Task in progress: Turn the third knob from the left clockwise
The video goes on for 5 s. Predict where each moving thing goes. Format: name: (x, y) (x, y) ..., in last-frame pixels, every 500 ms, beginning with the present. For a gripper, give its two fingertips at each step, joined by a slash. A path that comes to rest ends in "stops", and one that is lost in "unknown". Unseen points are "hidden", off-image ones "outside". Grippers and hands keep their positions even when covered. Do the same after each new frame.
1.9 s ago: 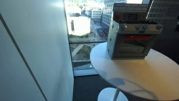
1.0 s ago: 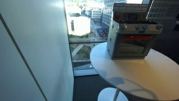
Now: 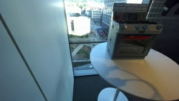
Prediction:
gripper: (175, 16)/(163, 17) (171, 14)/(158, 14) (171, 14)/(158, 13) (171, 14)/(158, 13) (171, 16)/(158, 15) (169, 20)/(157, 18) (167, 23)/(155, 21) (164, 25)/(152, 24) (162, 25)/(150, 23) (159, 26)/(148, 24) (156, 26)/(146, 24)

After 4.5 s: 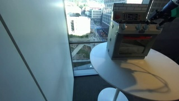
gripper: (159, 26)/(148, 24) (156, 25)/(146, 24) (155, 25)/(147, 24) (154, 26)/(146, 25) (152, 26)/(146, 25) (149, 25)/(149, 25) (152, 26)/(148, 25) (156, 25)/(146, 24) (155, 25)/(145, 24) (155, 25)/(145, 24) (151, 26)/(146, 25)

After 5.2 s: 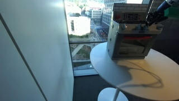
gripper: (149, 26)/(146, 25) (148, 25)/(146, 25) (148, 25)/(147, 25) (148, 26)/(147, 25) (148, 26)/(147, 25) (148, 26)/(147, 25) (158, 22)/(152, 16) (164, 22)/(154, 15) (175, 22)/(161, 16) outside/(173, 20) outside

